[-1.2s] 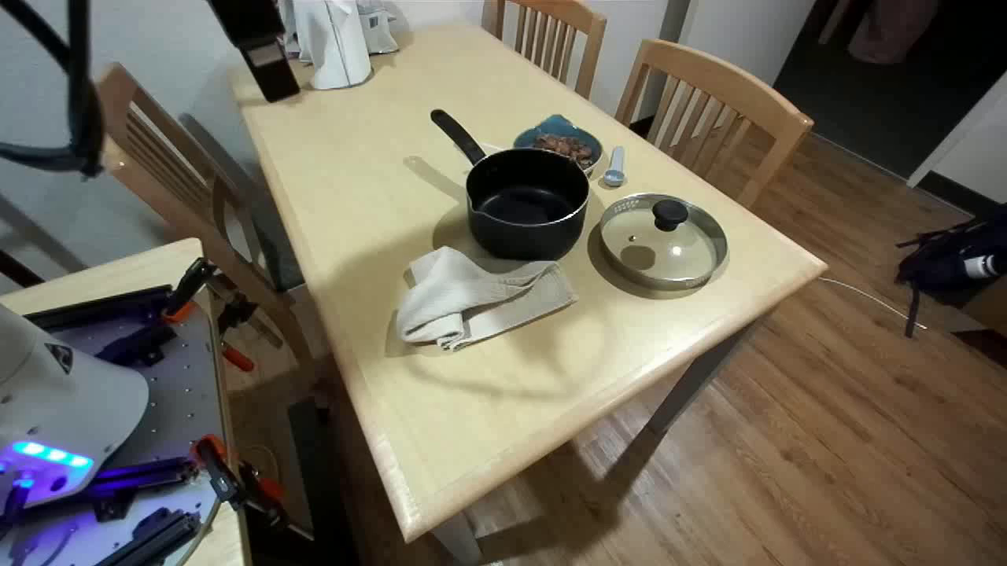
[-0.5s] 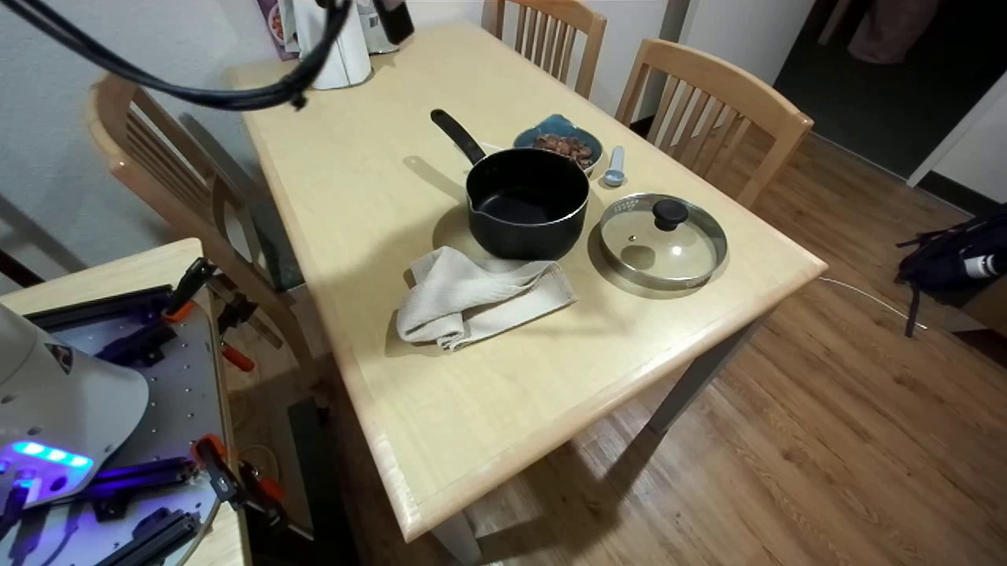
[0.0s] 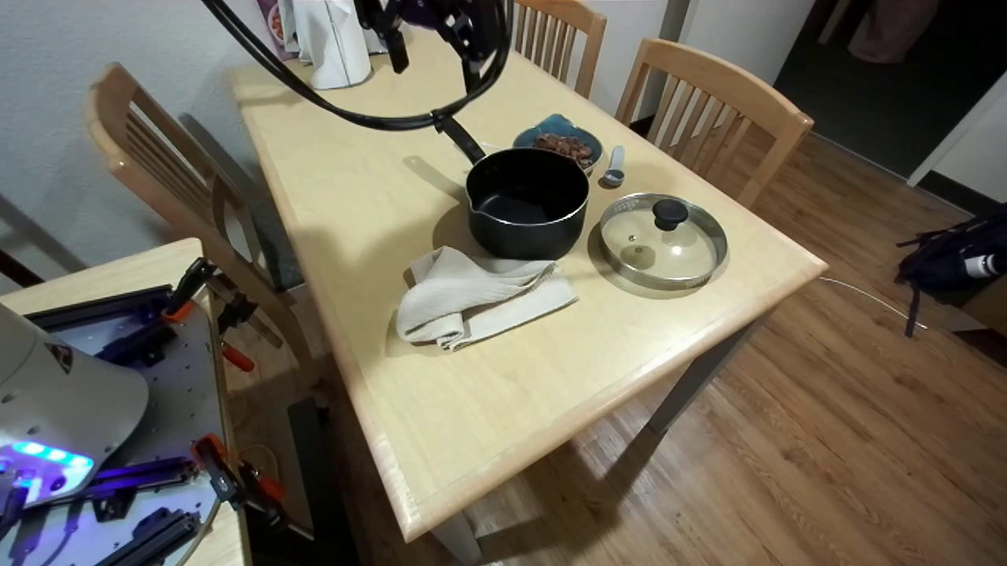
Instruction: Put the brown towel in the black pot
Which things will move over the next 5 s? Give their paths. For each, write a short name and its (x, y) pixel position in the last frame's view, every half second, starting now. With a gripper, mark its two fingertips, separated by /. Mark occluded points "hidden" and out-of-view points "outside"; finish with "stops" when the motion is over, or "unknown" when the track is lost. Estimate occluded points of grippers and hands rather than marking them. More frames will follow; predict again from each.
gripper: (471, 90)/(406, 71) (452, 115)/(391, 88) (456, 176)/(399, 150) (453, 198)/(397, 174) (454, 248)/(396, 229) (461, 252)/(404, 236) (473, 267)/(418, 255) (466, 293)/(412, 279) (479, 303)/(426, 292) (477, 301)/(441, 296) (467, 273)/(457, 271)

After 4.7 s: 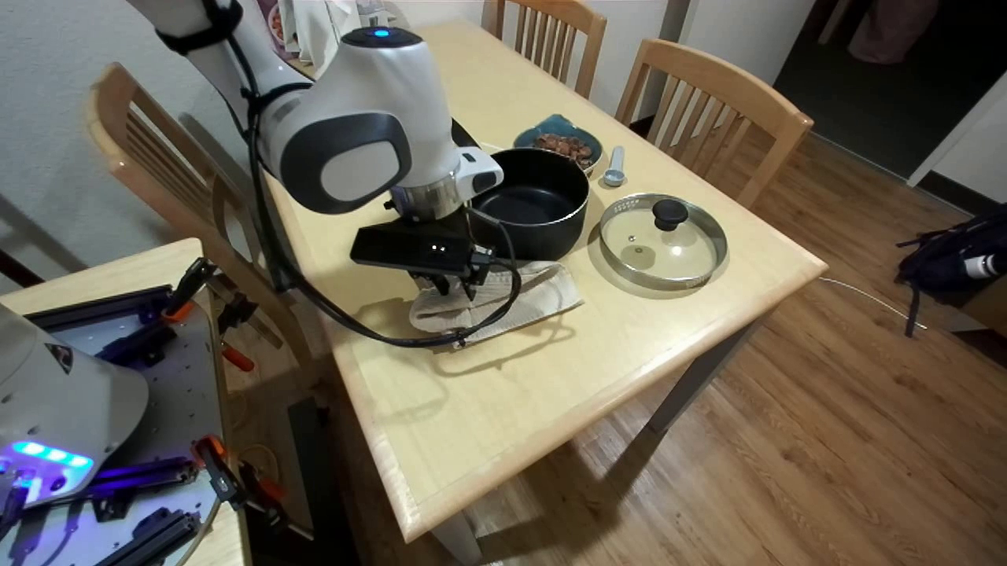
light brown towel: (489, 300) (492, 275) (491, 226) (511, 172) (522, 142) (523, 141) (512, 174) (509, 191) (516, 191) (524, 192) (528, 194)
gripper: (470, 297)/(446, 294) (471, 236)/(463, 235) (468, 180)/(460, 180) (483, 117)/(474, 119) (494, 61)/(486, 64) (499, 118)/(491, 120) (490, 175)/(483, 175) (466, 177)/(459, 177) (521, 164)/(513, 164) (528, 175)/(521, 175) (532, 187)/(519, 187)

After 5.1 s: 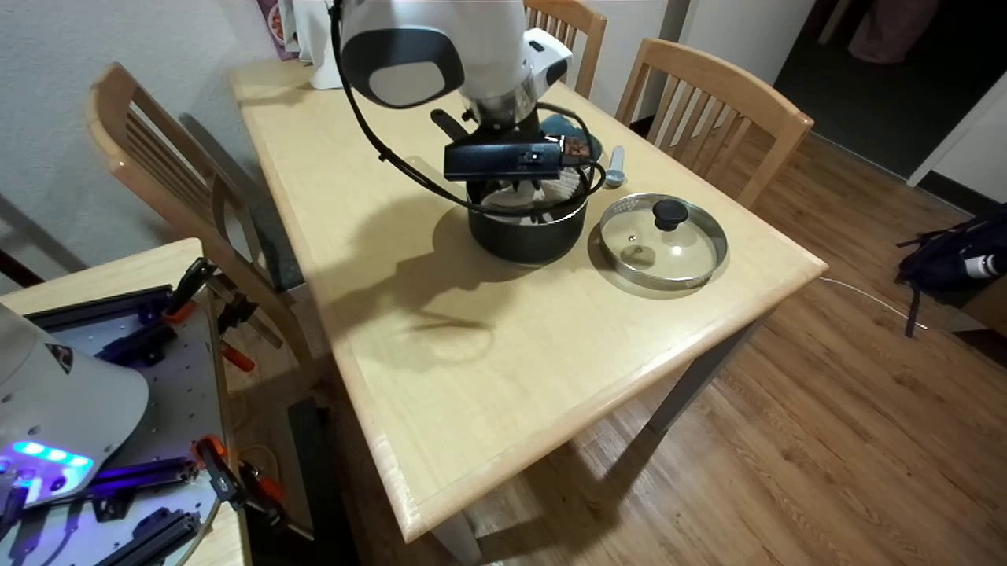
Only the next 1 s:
gripper: (535, 186)/(518, 186) (563, 140)/(517, 144) (562, 153)/(497, 155)

